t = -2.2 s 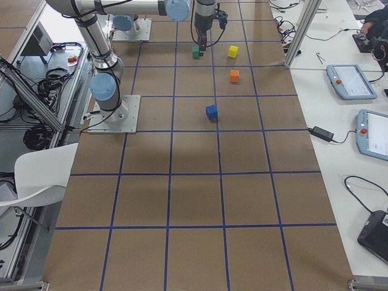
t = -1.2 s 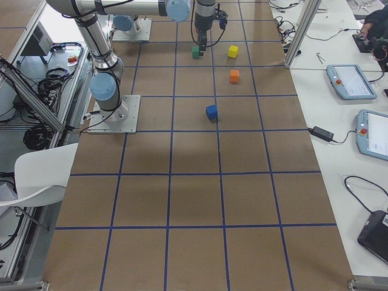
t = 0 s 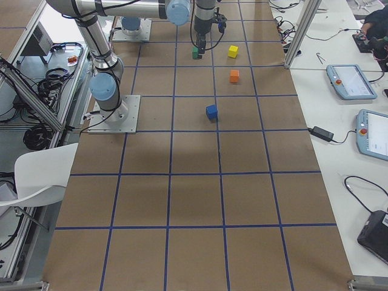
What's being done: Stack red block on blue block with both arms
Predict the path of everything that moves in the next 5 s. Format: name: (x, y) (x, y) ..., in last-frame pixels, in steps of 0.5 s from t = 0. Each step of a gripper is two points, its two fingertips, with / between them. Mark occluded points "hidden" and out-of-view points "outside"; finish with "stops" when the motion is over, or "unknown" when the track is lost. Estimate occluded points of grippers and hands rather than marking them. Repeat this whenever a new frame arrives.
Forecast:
red block: hidden hidden hidden hidden (219, 47) (218, 55) (217, 62) stops
robot's left gripper: (201, 12)/(202, 20) (199, 20)/(200, 27) (199, 25)/(200, 29) (209, 27)/(209, 31) (218, 37)/(218, 41) (218, 55)/(218, 59) (217, 57)/(217, 63) (222, 38)/(223, 46) (215, 5)/(214, 12) outside outside
robot's right gripper: (198, 46)/(199, 58) (198, 47)/(199, 59) (198, 47)/(199, 59) (198, 47)/(199, 59) (198, 47)/(199, 59) (197, 47)/(199, 59) (197, 47)/(199, 59) (197, 47)/(199, 59) (198, 47)/(199, 59) (201, 50)/(202, 62) (213, 52)/(216, 62)

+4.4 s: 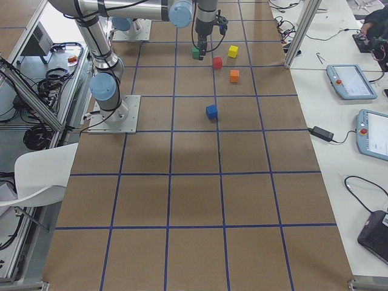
red block: (218, 63) (218, 63) (218, 63) (218, 63) (218, 63) (218, 63) (218, 63) (218, 62) (218, 62) (216, 69) (213, 84)
robot's right gripper: (200, 48)/(200, 60) (211, 53)/(213, 63) (218, 50)/(222, 60) (215, 49)/(219, 60) (215, 54)/(219, 64) (215, 56)/(219, 66) (214, 57)/(218, 67) (214, 59)/(216, 65) (216, 54)/(218, 61) (214, 63)/(215, 70) (208, 82)/(211, 89)

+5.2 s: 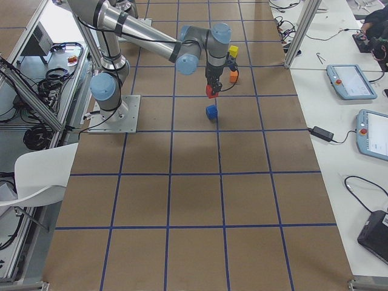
red block: (212, 91) (211, 97) (210, 102) (210, 105) stops
robot's right gripper: (209, 88)/(213, 95) (210, 95)/(214, 103) (208, 100)/(212, 107) (208, 101)/(211, 109) (209, 100)/(212, 108) (209, 101)/(212, 108) stops

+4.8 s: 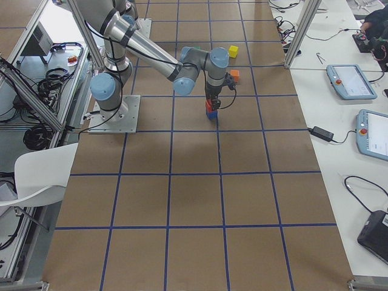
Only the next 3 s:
robot's right gripper: (208, 100)/(213, 111) (209, 95)/(214, 109) (210, 74)/(213, 88) (207, 49)/(209, 62) (204, 42)/(205, 55) stops

